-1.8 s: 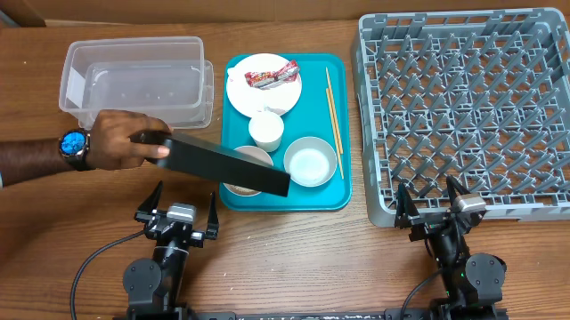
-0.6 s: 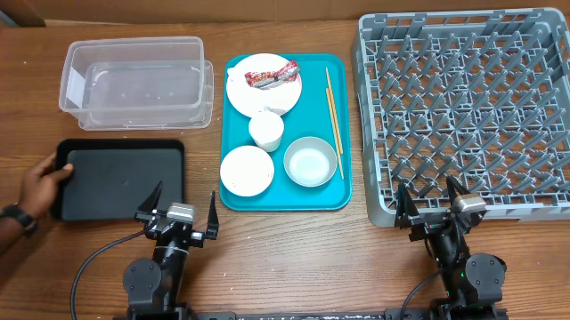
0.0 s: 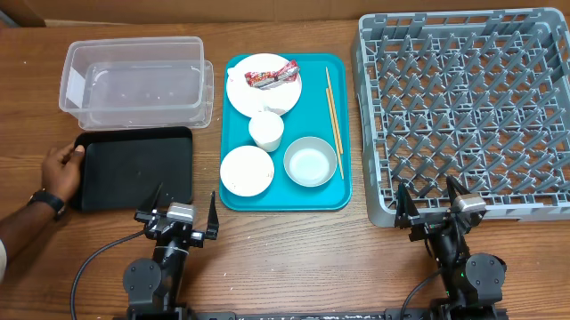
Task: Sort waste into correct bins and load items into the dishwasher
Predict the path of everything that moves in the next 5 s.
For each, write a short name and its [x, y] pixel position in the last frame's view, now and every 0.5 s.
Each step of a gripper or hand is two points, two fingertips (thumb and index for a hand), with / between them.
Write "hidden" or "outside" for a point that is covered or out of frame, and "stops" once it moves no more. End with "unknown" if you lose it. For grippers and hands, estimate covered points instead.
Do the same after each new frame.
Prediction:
human hand: [82, 149]/[72, 145] [85, 147]/[77, 139] [20, 197]/[8, 167] outside outside outside outside outside outside outside outside
robot's left gripper: [162, 184]/[211, 192] [162, 184]/[211, 192] [162, 184]/[211, 192] [162, 184]/[211, 192] [162, 184]/[211, 192] [162, 184]/[211, 192] [162, 184]/[211, 192] [162, 184]/[211, 192] [161, 185]/[210, 192] [158, 185]/[208, 190] [133, 174]/[192, 177]
robot's right gripper: [402, 184]/[447, 177] [402, 184]/[447, 177] [402, 184]/[447, 177] [402, 184]/[447, 177] [402, 184]/[447, 177] [402, 184]/[447, 177] [402, 184]/[447, 177] [402, 184]/[447, 177] [402, 184]/[448, 176] [403, 183]/[449, 175] [419, 174]/[471, 164]

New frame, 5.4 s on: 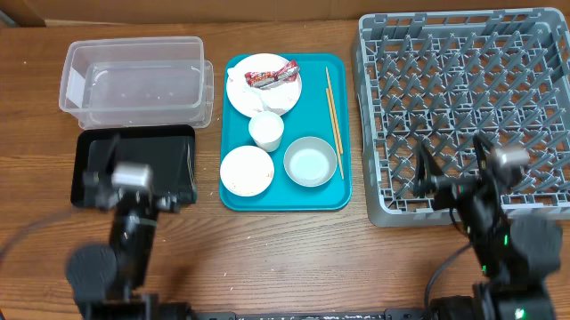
red snack wrapper: [272, 76] [272, 76] [272, 76] [272, 76] [272, 76] [272, 76] hidden hidden [169, 73] stops
white paper napkin: [262, 89] [262, 89] [262, 89] [262, 89] [262, 89] [257, 84] [231, 61] [160, 67] [155, 86] [160, 93] [160, 93]
robot's left gripper: [118, 132]/[182, 139] [164, 26]/[219, 41] [226, 56]/[266, 74] [246, 71]/[276, 93] [252, 85]/[277, 106] [263, 95]/[263, 96] [232, 43]/[232, 44] [142, 51]/[142, 51] [143, 71]/[172, 65] [159, 75]/[187, 70] [230, 89]/[255, 90]
robot's right gripper: [419, 141]/[473, 133] [401, 107]/[450, 104] [389, 120]/[434, 120] [389, 126]/[433, 127] [389, 127]/[433, 127] [389, 127]/[433, 127] [389, 127]/[432, 128] [388, 128]/[432, 128] [388, 128]/[432, 128] [385, 119]/[429, 120] [384, 118]/[427, 120]

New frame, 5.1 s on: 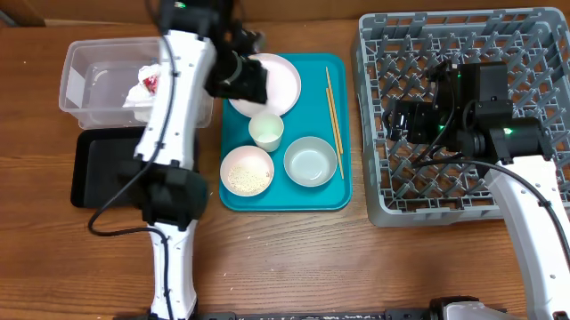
white cup: [266, 131] [266, 131] [269, 129] [274, 117] [279, 84] [297, 79] [310, 83] [312, 82] [330, 92] [376, 120] [421, 149]
robot's left gripper: [241, 100]/[266, 103] [239, 117]/[263, 120] [251, 129]/[254, 130] [260, 113]/[260, 113] [272, 85]/[272, 85] [281, 83]/[281, 83] [303, 91]/[303, 91] [303, 89]/[303, 89] [300, 94]/[305, 82] [249, 70]/[260, 62] [204, 55]/[232, 53]
robot's right gripper: [384, 118]/[427, 120] [384, 117]/[427, 119] [384, 114]/[427, 115] [367, 90]/[403, 92] [325, 89]/[340, 83] [313, 90]/[323, 75] [314, 90]/[319, 75] [308, 95]/[312, 81] [322, 84]/[326, 74] [381, 90]/[393, 96] [414, 153]/[443, 161]

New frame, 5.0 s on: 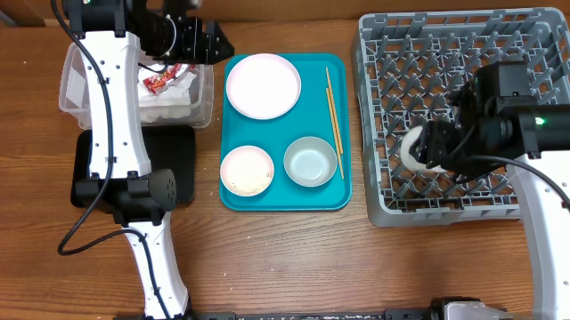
white cup: [421, 149] [413, 164] [404, 179] [397, 191] stops
pale pink bowl: [247, 171] [247, 171] [247, 171] [247, 171] [247, 171] [247, 171] [247, 171] [235, 158] [220, 143] [182, 149] [150, 143]
white rice: [247, 178] [247, 178] [247, 178] [247, 178] [247, 178] [247, 178] [247, 178] [234, 165] [219, 149] [178, 162] [146, 180]
robot's left gripper: [204, 55]/[232, 53] [202, 60]/[235, 61] [200, 60]/[235, 62] [201, 61]/[234, 62] [234, 117]/[265, 117] [257, 158]/[277, 163] [263, 185]/[278, 190] [266, 187]/[267, 187] [240, 143]/[240, 143] [187, 145]/[187, 145] [146, 139]/[146, 139]
robot's right gripper: [414, 153]/[443, 161] [398, 177]/[427, 184] [389, 174]/[425, 184] [356, 121]/[394, 128] [395, 111]/[435, 126] [402, 112]/[444, 126] stops

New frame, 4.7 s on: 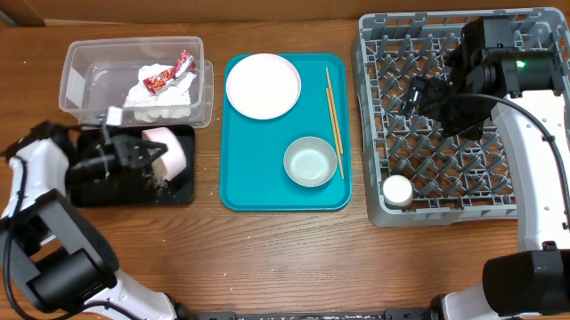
pale pink bowl: [165, 153] [154, 140] [165, 134] [175, 128] [206, 140] [245, 158] [248, 159] stops
white rice: [159, 170] [146, 179] [145, 177] stops
robot's left gripper: [166, 149]/[166, 149] [139, 132]/[139, 132] [139, 132]/[139, 132] [155, 130]/[155, 130] [247, 138]/[247, 138] [266, 165]/[268, 165] [254, 150]/[272, 153] [234, 110]/[252, 110] [210, 96]/[229, 94] [189, 95]/[232, 89] [189, 95]/[232, 89]
robot's right gripper: [401, 111]/[445, 126] [401, 112]/[445, 127] [401, 113]/[445, 128] [401, 114]/[446, 129] [401, 113]/[445, 128] [401, 113]/[446, 128] [375, 109]/[419, 117] [322, 128]/[355, 127] [321, 147]/[340, 146] [334, 164]/[343, 163] [340, 148]/[340, 148]

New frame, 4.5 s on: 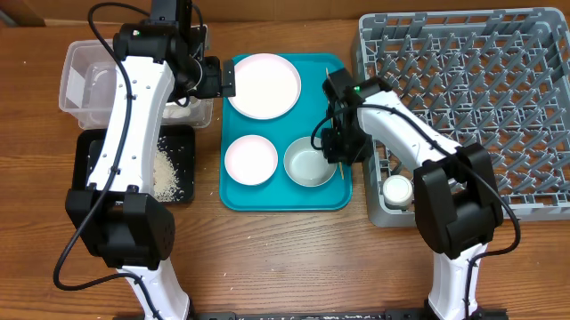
light grey bowl: [310, 162] hidden hidden hidden [436, 27] [439, 31] [434, 39] [418, 52] [408, 59] [403, 62] [403, 62]
robot's right gripper: [332, 163]/[343, 162] [339, 153]/[340, 153] [438, 36]/[438, 36] [466, 12]/[466, 12] [452, 40]/[452, 40] [459, 43]/[459, 43] [455, 49]/[455, 49] [414, 57]/[443, 59] [375, 76]/[412, 72] [304, 98]/[338, 92] [278, 146]/[299, 146]

